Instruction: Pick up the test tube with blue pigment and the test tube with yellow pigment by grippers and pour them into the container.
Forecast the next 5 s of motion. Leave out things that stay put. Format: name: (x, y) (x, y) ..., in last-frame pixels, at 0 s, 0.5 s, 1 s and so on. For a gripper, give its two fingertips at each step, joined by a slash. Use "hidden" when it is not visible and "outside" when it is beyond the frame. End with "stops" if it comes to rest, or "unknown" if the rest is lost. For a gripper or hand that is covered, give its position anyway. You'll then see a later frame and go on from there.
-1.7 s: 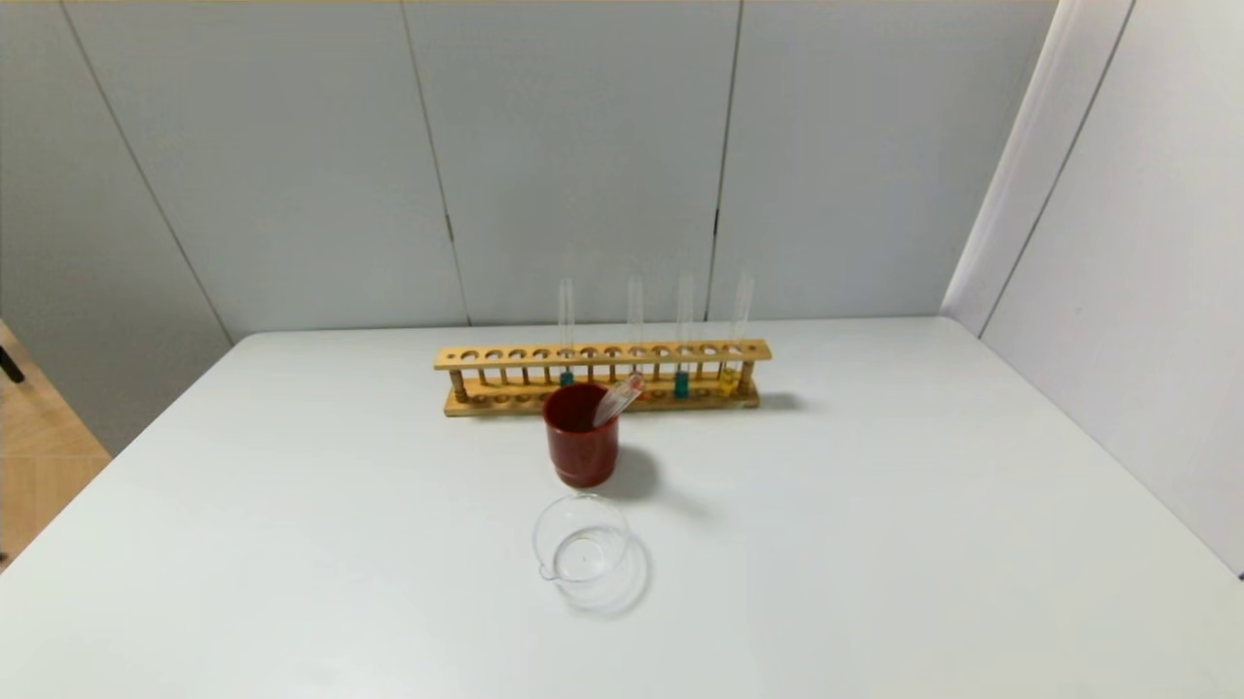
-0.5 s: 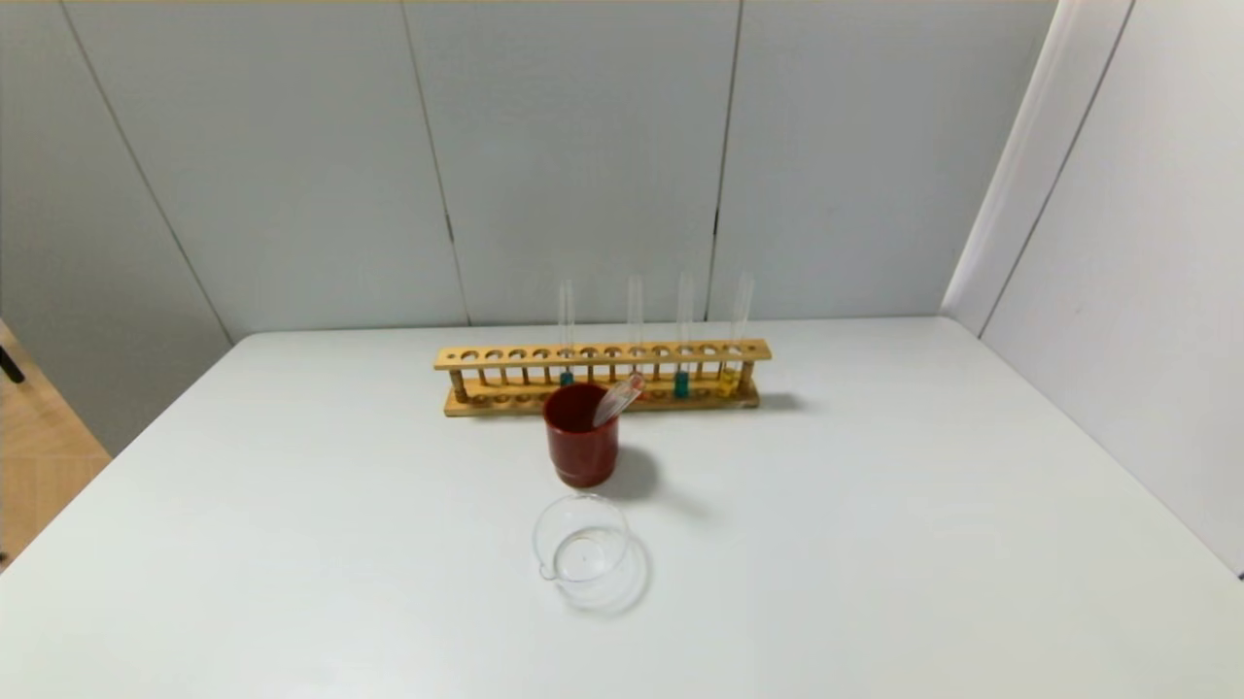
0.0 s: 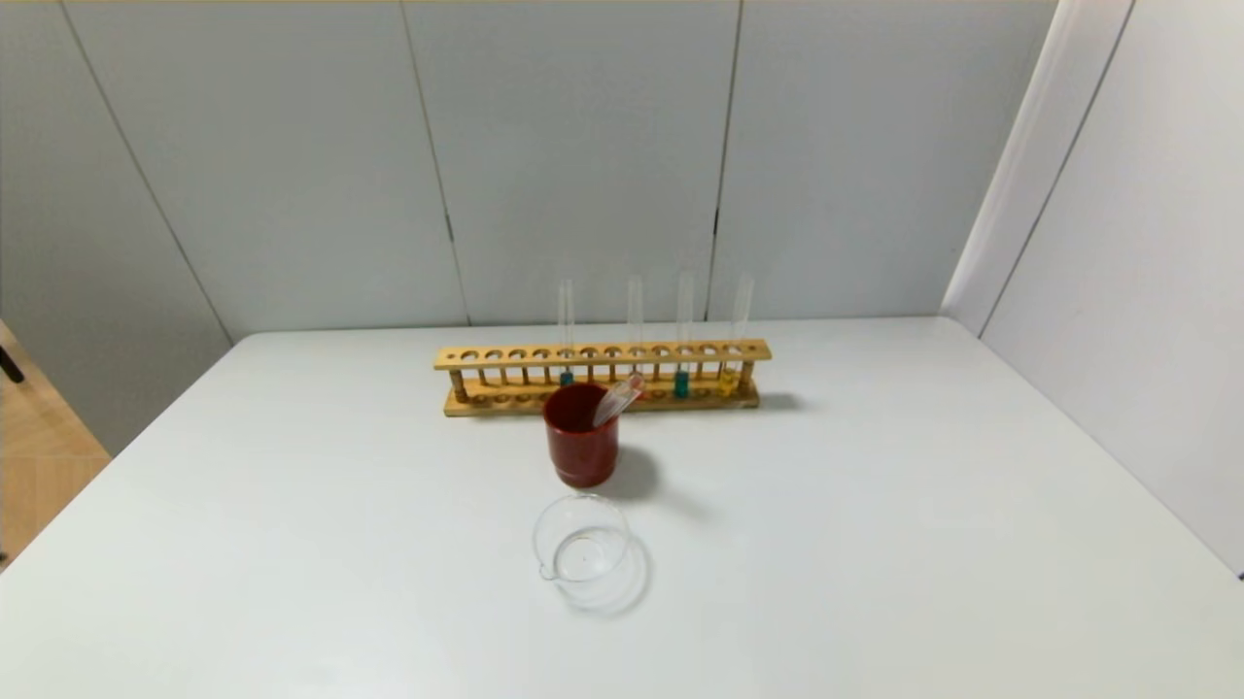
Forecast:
black robot gripper: outside outside outside outside (836, 214)/(843, 207) (788, 261)/(795, 255) (739, 308)/(747, 302) (719, 310)/(729, 304) (709, 316)/(721, 309) stops

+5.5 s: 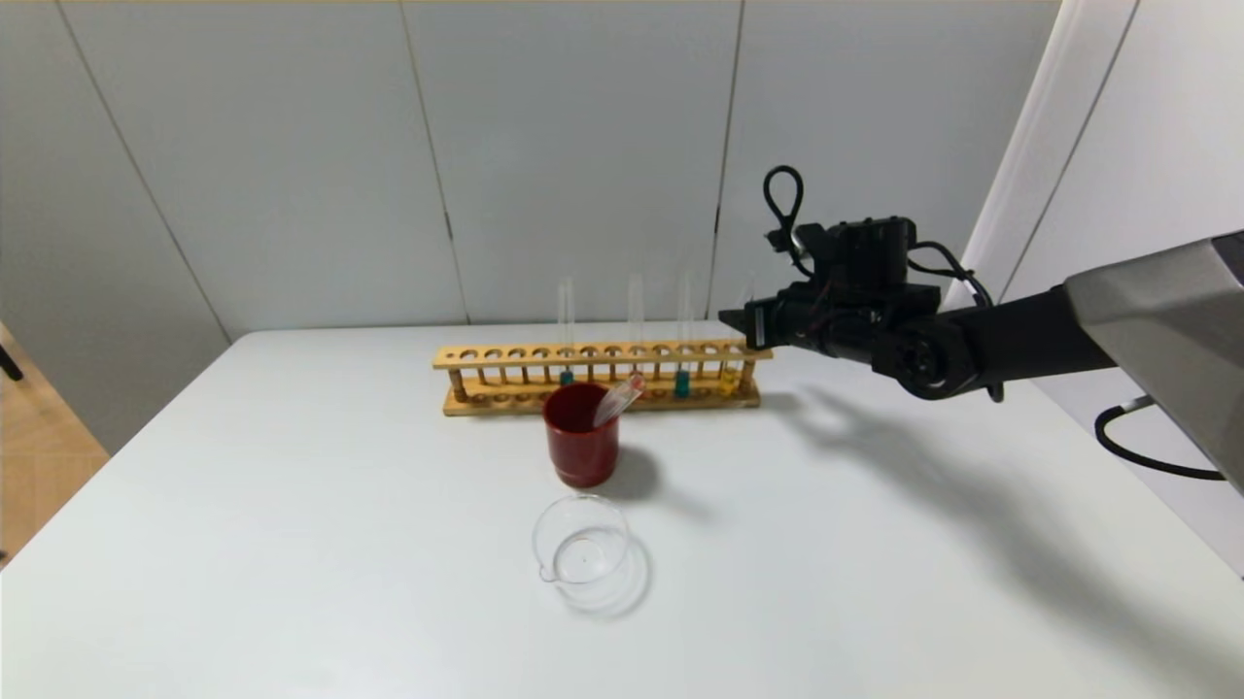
test tube with yellow pigment: (739, 336) (739, 335) (740, 324) (745, 294) (768, 245) (806, 192) (846, 170) (886, 186) (907, 232) (878, 267) (821, 329)
black robot gripper: (717, 317)/(725, 311) (722, 315)/(728, 309) (721, 304)/(728, 298) (724, 278)/(732, 272) (748, 224)/(756, 218) (784, 168)/(793, 161) (822, 146)/(832, 138) (858, 163)/(874, 154) (873, 207)/(894, 193) (842, 242)/(861, 225) (782, 307)/(800, 288)

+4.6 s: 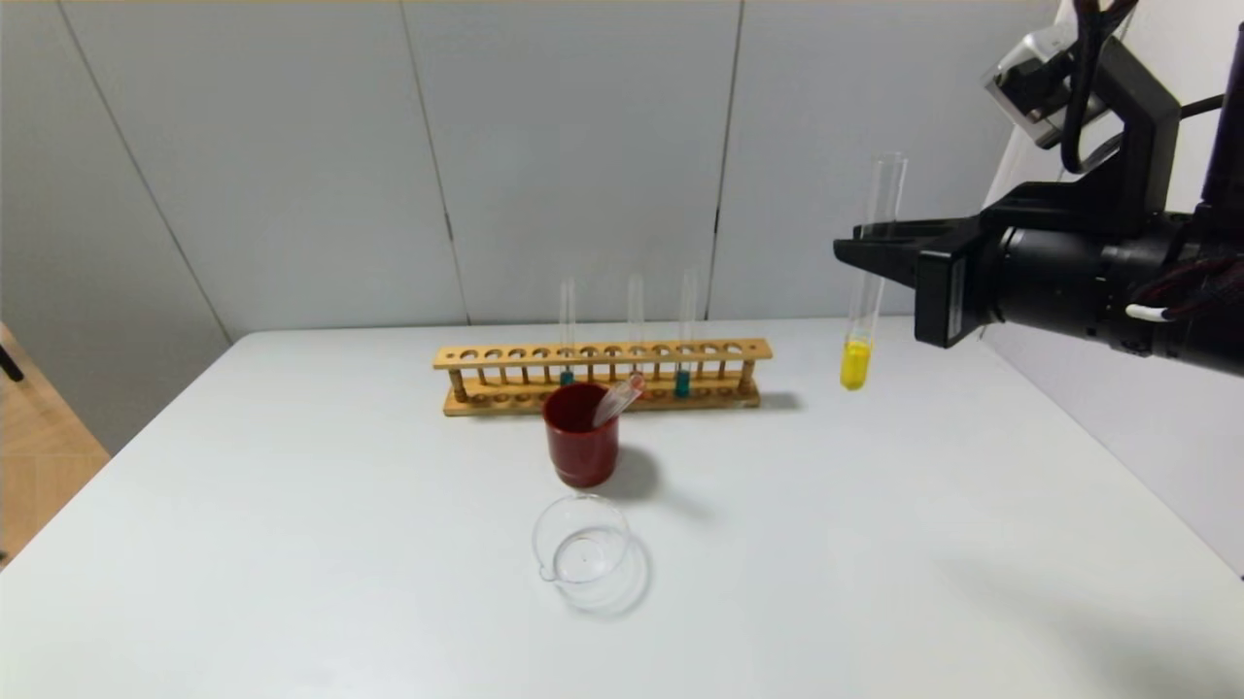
test tube with yellow pigment: (871, 274) (808, 338) (739, 343) (703, 398) (697, 424) (690, 451) (692, 458) (688, 477) (682, 503) stops
black robot gripper: (834, 249)/(853, 231) (769, 316)/(787, 297) (704, 321)/(722, 303) (664, 382)/(684, 359) (656, 412)/(674, 389) (648, 441)/(665, 419) (650, 446)/(663, 424) (646, 464)/(657, 442) (630, 489)/(640, 466) (633, 513)/(640, 488) (633, 516)/(638, 491)

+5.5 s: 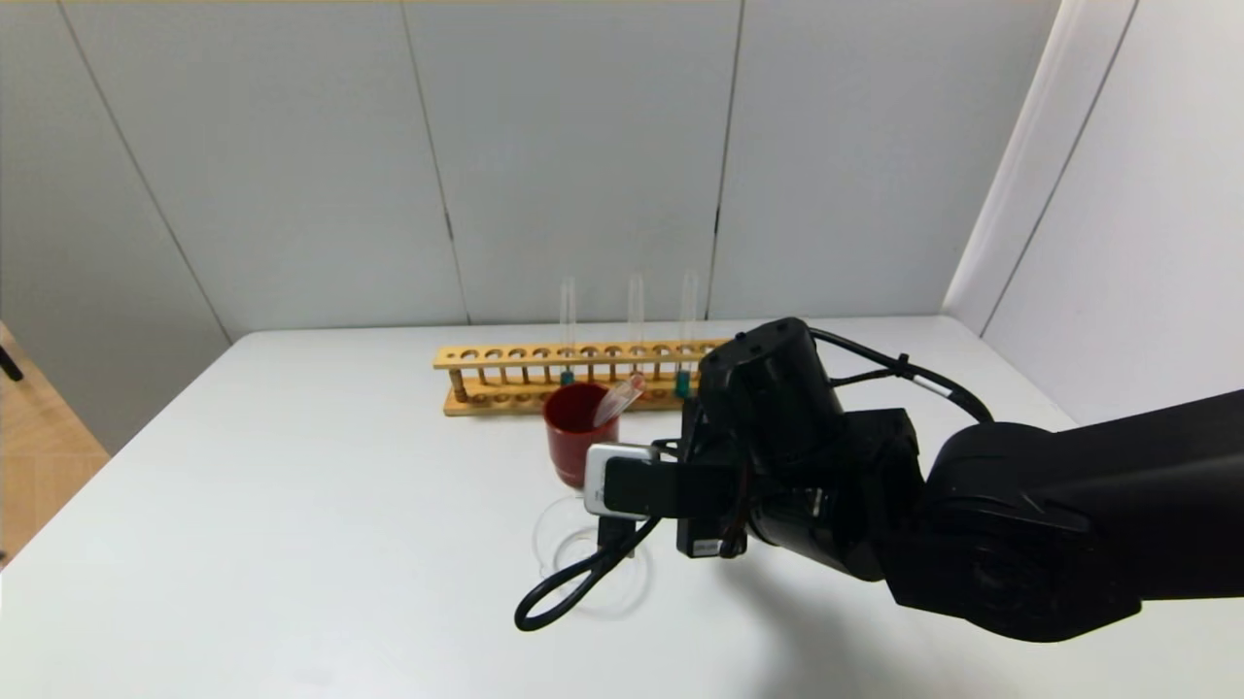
test tube with yellow pigment: (674, 499) (670, 494) (667, 491) (672, 488) (671, 481) (671, 477) (662, 473) (662, 475) (662, 470) stops

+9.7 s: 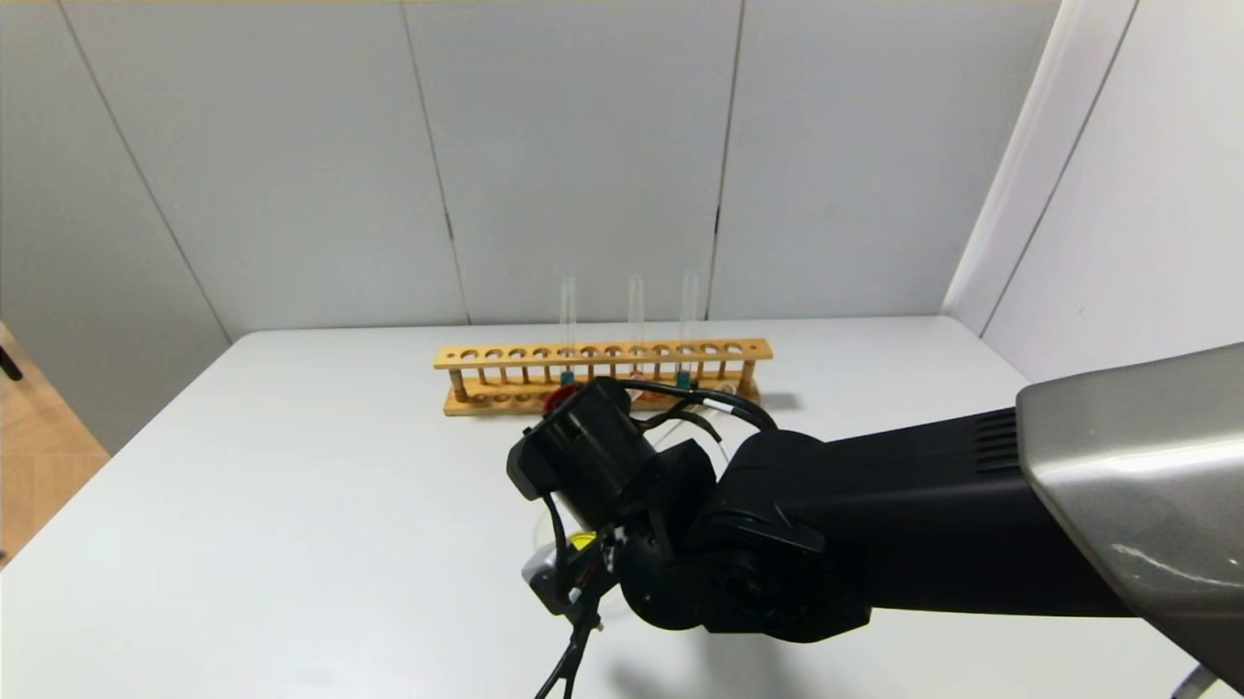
test tube with yellow pigment: (649, 466) (655, 462) (655, 462) (657, 463) (653, 460) (637, 462) (626, 458) (626, 451) (653, 415) (655, 388) (647, 355)
black robot gripper: (622, 507)/(608, 489) (627, 505)/(612, 487) (628, 507)/(612, 489) (630, 508)/(614, 490) (625, 503)/(610, 485) (606, 495)/(594, 476) (589, 476)/(586, 456) (584, 448)/(592, 427) (614, 404)/(630, 384) (620, 371)/(641, 357) (618, 332)/(643, 320)

